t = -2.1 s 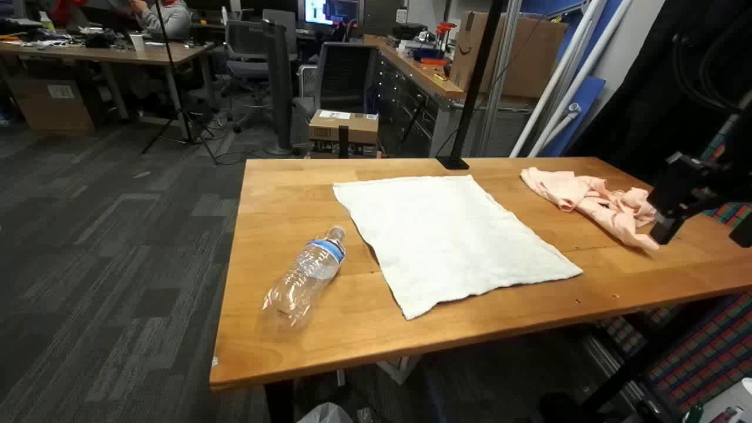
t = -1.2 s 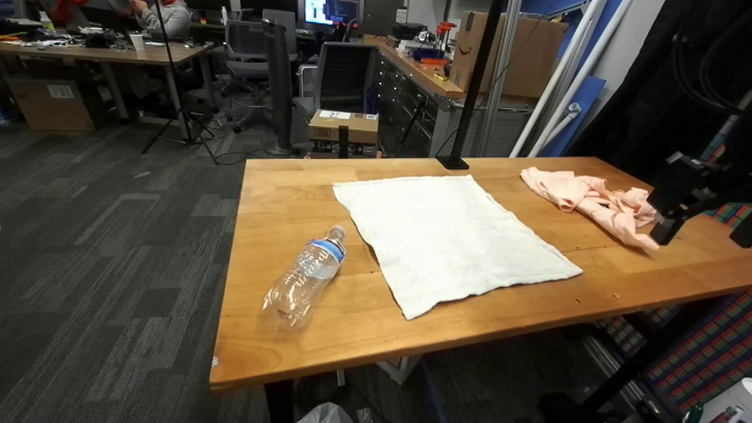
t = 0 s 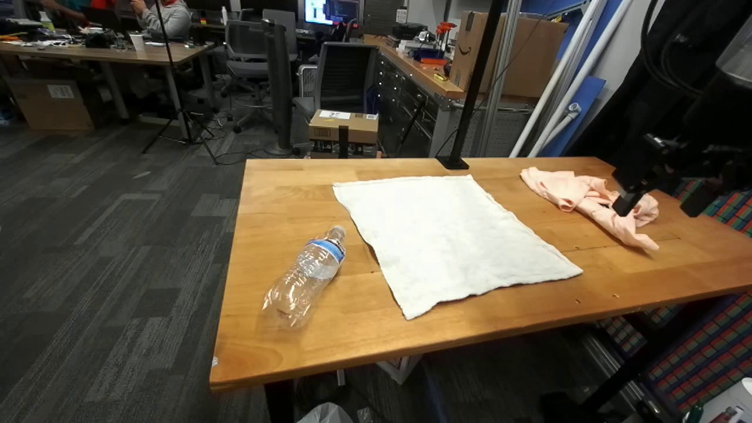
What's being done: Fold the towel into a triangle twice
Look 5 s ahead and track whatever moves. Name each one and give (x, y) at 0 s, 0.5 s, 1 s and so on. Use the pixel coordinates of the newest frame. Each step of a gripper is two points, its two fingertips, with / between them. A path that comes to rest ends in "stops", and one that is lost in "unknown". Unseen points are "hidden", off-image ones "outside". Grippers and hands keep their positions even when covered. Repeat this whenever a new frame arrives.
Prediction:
gripper: (687, 212)/(622, 212) (622, 169)/(567, 170) (552, 126)/(506, 127) (515, 103)/(476, 103) (507, 101)/(473, 102) (499, 135)/(466, 135) (493, 155)/(460, 155) (485, 167)/(453, 168) (475, 181)/(445, 181) (473, 189)/(444, 190) (466, 192)/(452, 193)

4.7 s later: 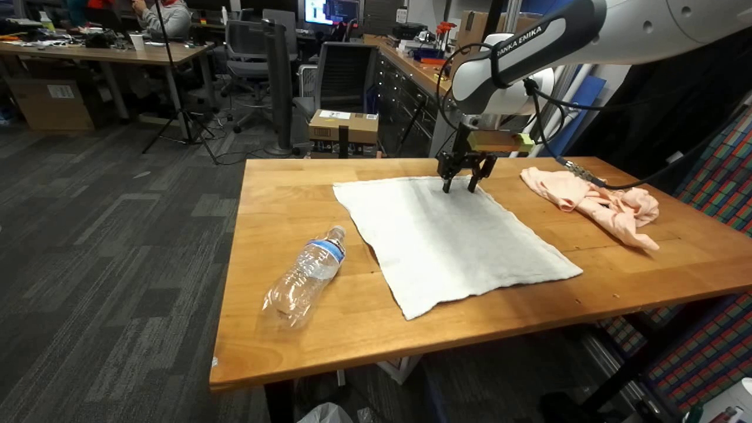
white towel: (447, 239) (448, 241) (448, 242) (449, 239) (450, 249) (447, 259) (441, 271) stops
gripper: (470, 191)/(447, 191) (463, 196)/(457, 196) (462, 190)/(461, 190) (464, 169)/(462, 169) (485, 202)/(483, 203) (463, 217)/(460, 218) (445, 231)/(436, 236) (464, 220)/(422, 243) (505, 190)/(452, 209) (580, 216)/(527, 220) (606, 262)/(549, 257)

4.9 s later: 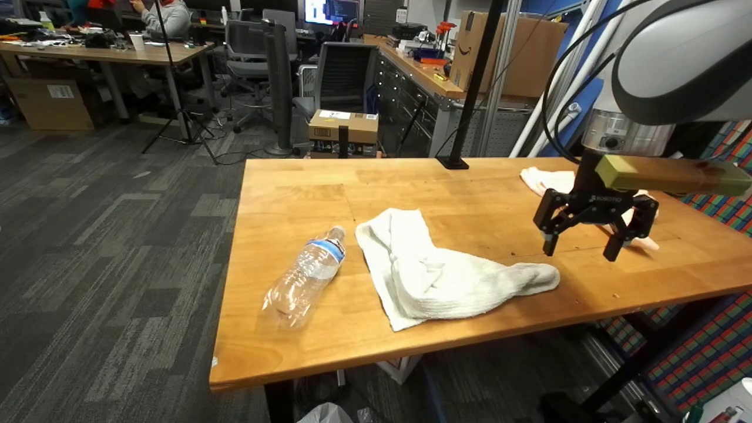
gripper: (606, 257)/(549, 253) (592, 271)/(538, 264) (574, 258)/(527, 255) (573, 271)/(528, 269) (570, 279)/(525, 278) (569, 289)/(526, 289) (564, 290)/(527, 289) (551, 288)/(534, 287) (542, 286)/(537, 287) (520, 249)/(515, 251) (482, 236)/(478, 238)

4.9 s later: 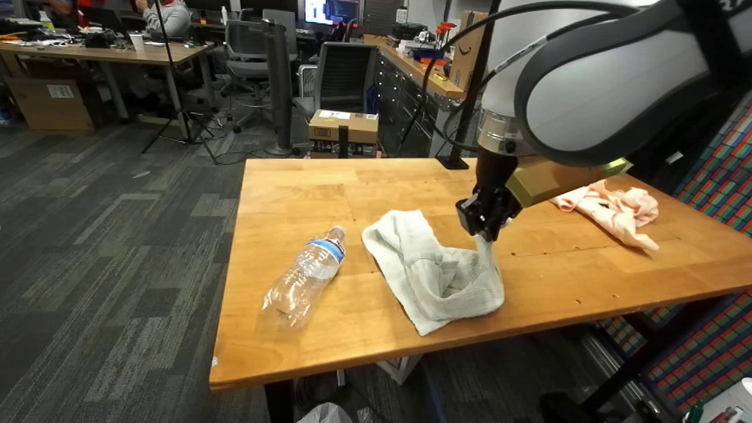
white towel: (435, 274) (426, 273) (418, 272) (411, 264) (404, 257) stops
gripper: (489, 237)/(484, 239) (431, 236)/(427, 239) (384, 237)/(379, 240) (386, 220)/(382, 223) (391, 198)/(387, 201) (396, 220)/(392, 222) (407, 219)/(381, 229) (447, 192)/(404, 202) (515, 177)/(468, 181) (552, 180)/(500, 181) (552, 181)/(500, 182)

